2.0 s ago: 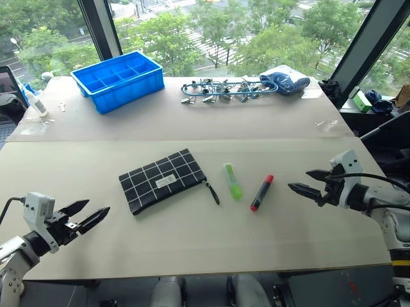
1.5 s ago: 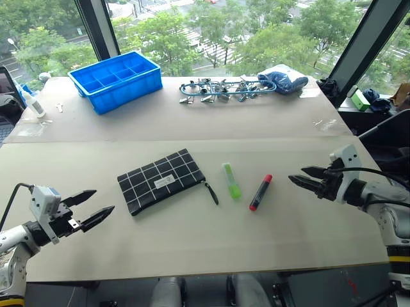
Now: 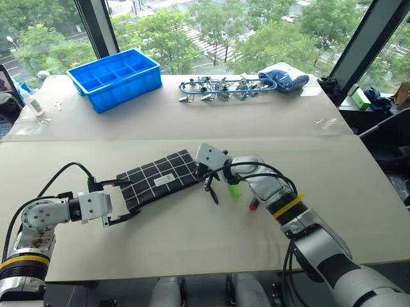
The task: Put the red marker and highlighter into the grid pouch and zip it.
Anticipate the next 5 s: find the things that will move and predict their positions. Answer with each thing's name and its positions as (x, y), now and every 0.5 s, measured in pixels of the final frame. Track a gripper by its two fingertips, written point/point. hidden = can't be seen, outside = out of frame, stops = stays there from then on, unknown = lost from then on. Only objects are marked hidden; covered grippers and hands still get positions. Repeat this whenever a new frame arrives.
black grid pouch: (162, 181) (162, 179) (164, 173) (168, 162) (170, 156) (174, 156) (173, 157) (173, 159) (168, 145) (173, 155) (176, 159)
left gripper: (134, 182)/(141, 210) (143, 184)/(148, 205) (149, 188)/(151, 196) (154, 180)/(153, 184) (156, 172)/(154, 175) (159, 173)/(158, 175) stops
right gripper: (199, 168)/(193, 175) (200, 167)/(195, 174) (208, 155)/(200, 163) (224, 125)/(209, 136) (218, 162)/(205, 174) (211, 152)/(201, 166) (199, 159)/(193, 167) (188, 168)/(185, 170) (164, 166)/(161, 169) (176, 168)/(173, 171) (165, 171)/(161, 180)

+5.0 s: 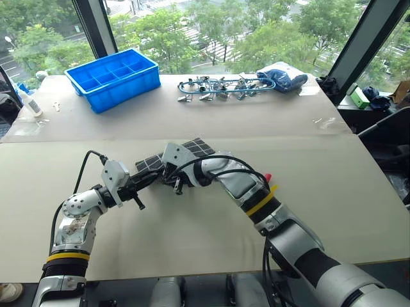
black grid pouch: (176, 159) (179, 155) (182, 157) (184, 157) (186, 155) stops
red and black marker: (261, 193) (261, 193) (261, 193) (261, 193) (261, 193) (263, 194) (264, 192) (255, 176) (239, 158) (219, 160) (198, 163)
left gripper: (159, 173)/(158, 176) (161, 172)/(160, 175) (164, 175)/(163, 177) (167, 174)/(166, 177) (170, 174)/(169, 177) (170, 174)/(168, 177) (169, 173)/(168, 175) (169, 173)/(168, 175) stops
right gripper: (165, 171)/(161, 180) (202, 162)/(197, 173) (276, 164)/(263, 175) (271, 167)/(261, 182) (268, 166)/(256, 185) (266, 177)/(251, 193) (266, 193)/(261, 197) (259, 174)/(255, 180) (245, 153)/(244, 161) (225, 155)/(224, 161) (205, 156)/(204, 162)

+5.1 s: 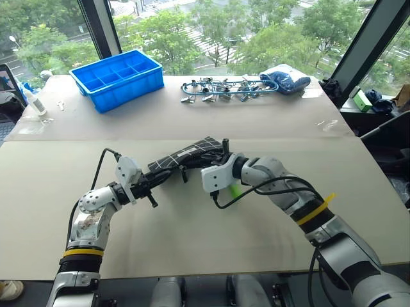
green highlighter: (233, 182) (233, 182) (233, 182) (233, 181) (233, 181) (242, 173) (254, 162) (243, 165) (232, 167) (224, 165) (212, 161)
right gripper: (201, 156)/(200, 162) (212, 163)/(209, 171) (231, 169)/(225, 181) (240, 179)/(233, 191) (234, 178)/(231, 187) (245, 172)/(240, 177) (259, 160)/(254, 166) (250, 162)/(247, 169) (242, 163)/(239, 172) (233, 161)/(231, 170) (220, 157)/(219, 165)

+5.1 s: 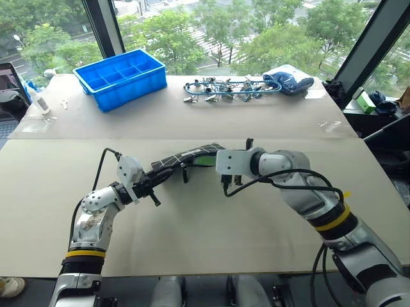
black grid pouch: (193, 159) (189, 161) (192, 158) (194, 157) (195, 157) (196, 157) (199, 159) (204, 163) (203, 170) (203, 176) (200, 178)
left gripper: (174, 169)/(173, 171) (174, 169)/(173, 171) (175, 169)/(173, 171) (176, 169)/(175, 171) (177, 168)/(176, 171) (178, 168)/(177, 171) (179, 168)/(178, 171) (182, 169)/(181, 173) (178, 169)/(182, 179) (175, 168)/(183, 184) (157, 170)/(169, 183)
right gripper: (218, 157)/(217, 164) (197, 153)/(195, 168) (224, 147)/(218, 168) (215, 154)/(209, 171) (193, 165)/(188, 175) (184, 168)/(181, 173) (214, 165)/(212, 169) (255, 170)/(250, 174) (266, 174)/(260, 183) (277, 179)/(270, 192) (288, 177)/(279, 189)

